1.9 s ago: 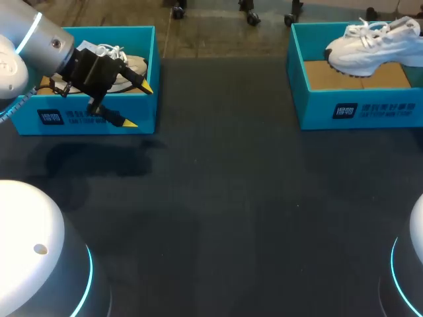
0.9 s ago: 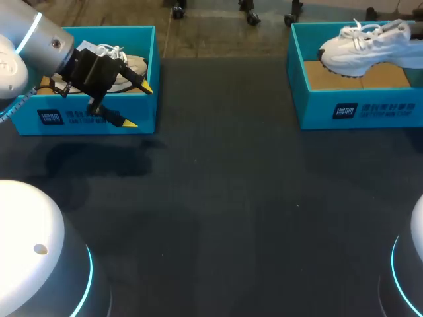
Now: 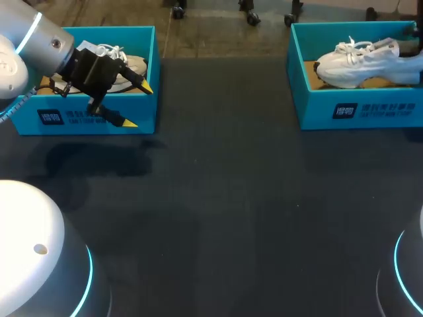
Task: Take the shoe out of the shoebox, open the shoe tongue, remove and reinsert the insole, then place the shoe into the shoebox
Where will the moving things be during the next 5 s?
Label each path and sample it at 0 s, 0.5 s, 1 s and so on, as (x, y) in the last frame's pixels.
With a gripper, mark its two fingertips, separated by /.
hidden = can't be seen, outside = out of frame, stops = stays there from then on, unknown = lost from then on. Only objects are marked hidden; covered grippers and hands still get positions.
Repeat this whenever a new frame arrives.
white sneaker: (369, 66) (369, 77) (368, 87) (368, 94) stops
robot's right gripper: outside outside outside (422, 96)/outside (414, 94)/outside (407, 85)/outside (398, 67)/outside (386, 61)/(421, 59) (384, 55)/(420, 52) (374, 74)/(411, 70) (373, 89)/(410, 88)

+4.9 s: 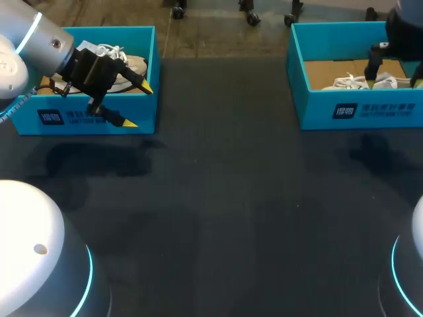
robot's left gripper: (149, 95)/(136, 125) (137, 86)/(117, 114) (110, 63)/(83, 82) (93, 59)/(63, 64) (79, 49)/(49, 55) (70, 45)/(40, 48) (65, 49)/(35, 52) (64, 51)/(35, 55) (66, 56)/(37, 57) (66, 63)/(39, 63) (57, 63)/(43, 63)

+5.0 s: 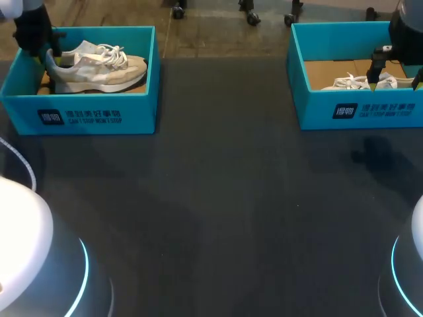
beige and white sneaker: (96, 70) (93, 68) (91, 66) (84, 57) (72, 35) (57, 17) (54, 11) (68, 15) (82, 18) (98, 31) (116, 49)
robot's left gripper: (57, 63)/(43, 63) (57, 67)/(41, 66) (51, 70)/(47, 70) (41, 62)/(37, 61) (27, 39)/(23, 39) (13, 20)/(9, 19) (8, 13)/(3, 13) (21, 19)/(17, 18) (32, 21)/(27, 21) (43, 30)/(37, 29) (51, 44)/(46, 44)

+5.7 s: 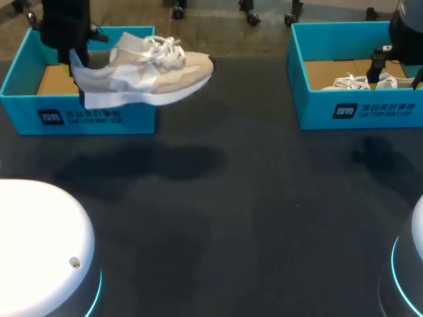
beige and white sneaker: (140, 74) (167, 102) (195, 130) (221, 152) (241, 161) (244, 161) (246, 164) (246, 178) (246, 192) (248, 199) (248, 197)
robot's left gripper: (79, 77)/(73, 76) (97, 107)/(92, 106) (123, 131)/(117, 129) (151, 149)/(145, 147) (174, 154)/(168, 153) (177, 155)/(171, 154) (179, 163)/(173, 162) (182, 179)/(177, 178) (185, 189)/(179, 188) (189, 194)/(183, 193) (204, 196)/(172, 193)

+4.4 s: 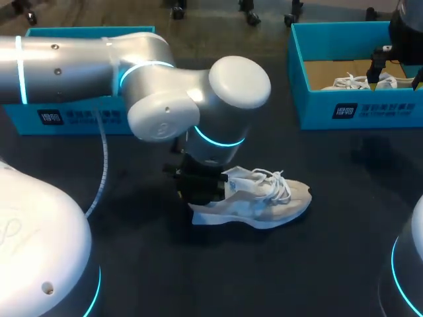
robot's left gripper: (188, 194)/(183, 194) (202, 196)/(176, 193) (201, 177)/(164, 181) (185, 167)/(149, 182) (181, 164)/(147, 183) (180, 165)/(147, 184) (163, 165)/(135, 189) (159, 174)/(139, 202) (158, 175)/(146, 205) (158, 182)/(151, 212) (159, 183)/(152, 212)

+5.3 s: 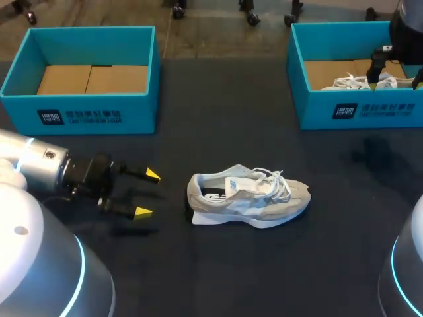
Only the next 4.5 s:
robot's left gripper: (159, 182)/(152, 212) (174, 178)/(170, 208) (190, 186)/(187, 214) (201, 188)/(200, 217) (207, 189)/(207, 217) (212, 189)/(211, 215) stops
robot's right gripper: (373, 90)/(411, 89) (373, 90)/(411, 89) (373, 90)/(411, 89) (373, 90)/(411, 89) (373, 90)/(411, 89) (373, 90)/(411, 89) (373, 90)/(411, 89) (373, 90)/(411, 89) (372, 90)/(409, 88) (333, 96)/(372, 98)

